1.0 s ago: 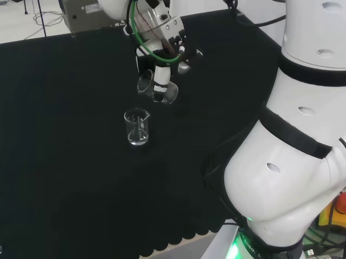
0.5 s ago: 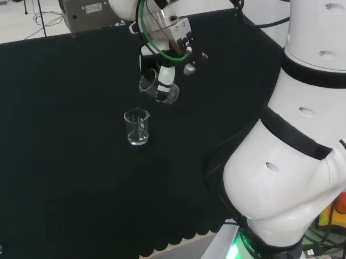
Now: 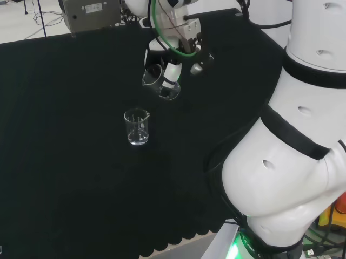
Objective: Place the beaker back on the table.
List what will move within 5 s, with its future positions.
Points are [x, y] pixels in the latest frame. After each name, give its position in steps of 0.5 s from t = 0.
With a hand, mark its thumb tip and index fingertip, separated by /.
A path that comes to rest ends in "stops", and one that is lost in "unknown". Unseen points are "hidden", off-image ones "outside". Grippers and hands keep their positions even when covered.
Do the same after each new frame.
clear glass beaker: [161, 83] [165, 79] [165, 76] [165, 78] [165, 83] [165, 88] [166, 91] [166, 93] [166, 94] [163, 91] [162, 91]
white and black robot hand: [164, 94]/[152, 76] [167, 90]/[157, 72] [167, 87]/[157, 69] [166, 89]/[158, 70] [166, 93]/[158, 74] [165, 97]/[158, 78] [166, 99]/[159, 81] [166, 101]/[159, 83] [166, 102]/[160, 84] [165, 98]/[156, 80] [165, 93]/[154, 74]

